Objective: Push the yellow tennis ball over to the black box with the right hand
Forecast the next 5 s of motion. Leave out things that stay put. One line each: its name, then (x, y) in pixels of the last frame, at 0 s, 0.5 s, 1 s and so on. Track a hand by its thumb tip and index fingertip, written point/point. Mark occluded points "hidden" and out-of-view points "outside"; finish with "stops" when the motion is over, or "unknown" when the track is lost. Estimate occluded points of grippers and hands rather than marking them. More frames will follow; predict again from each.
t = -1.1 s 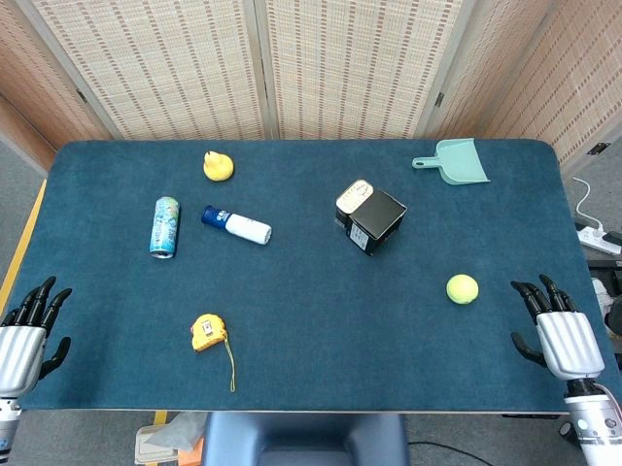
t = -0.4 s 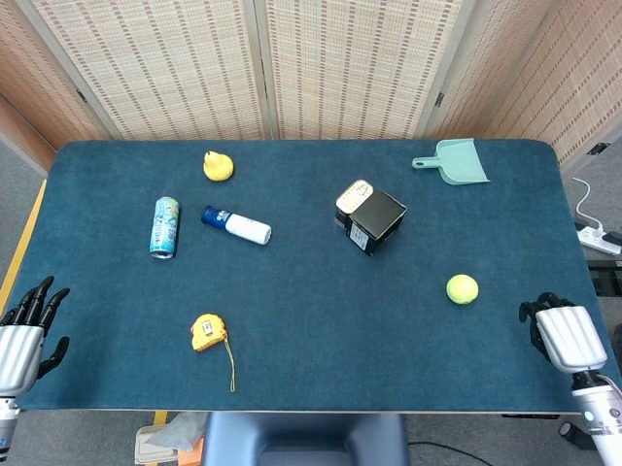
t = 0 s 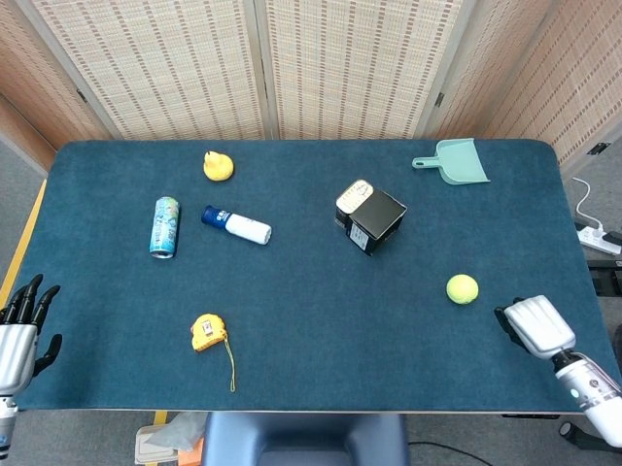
yellow tennis ball: (463, 288) (463, 288) (445, 267) (429, 243) (426, 240) (422, 238) (412, 232) (408, 229) (409, 230) (408, 229) (401, 225)
left robot hand: (58, 336)/(58, 286) (43, 329)/(37, 281) (41, 328)/(36, 280) (39, 327)/(34, 279) (38, 326)/(32, 278) (34, 324)/(28, 276) (31, 323)/(24, 276) stops
right robot hand: (512, 337)/(502, 321) (498, 327)/(488, 315) (465, 315)/(454, 302) (459, 299)/(449, 286) (470, 281)/(461, 269) (458, 267)/(450, 255) (433, 264)/(426, 251) (414, 261)/(408, 249) (418, 258)/(412, 246) (429, 252)/(424, 241) (418, 251)/(412, 239)

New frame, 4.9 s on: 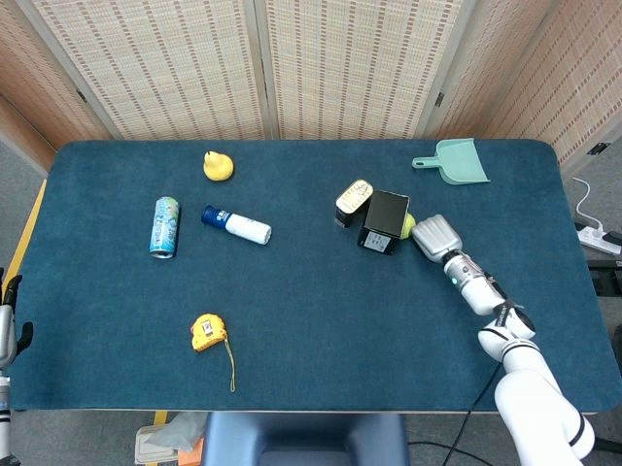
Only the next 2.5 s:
right robot hand: (421, 251)/(415, 240) (407, 249)/(401, 237) (409, 250)/(404, 233) (403, 263)/(398, 231) (417, 269)/(400, 236) (440, 285)/(425, 246)

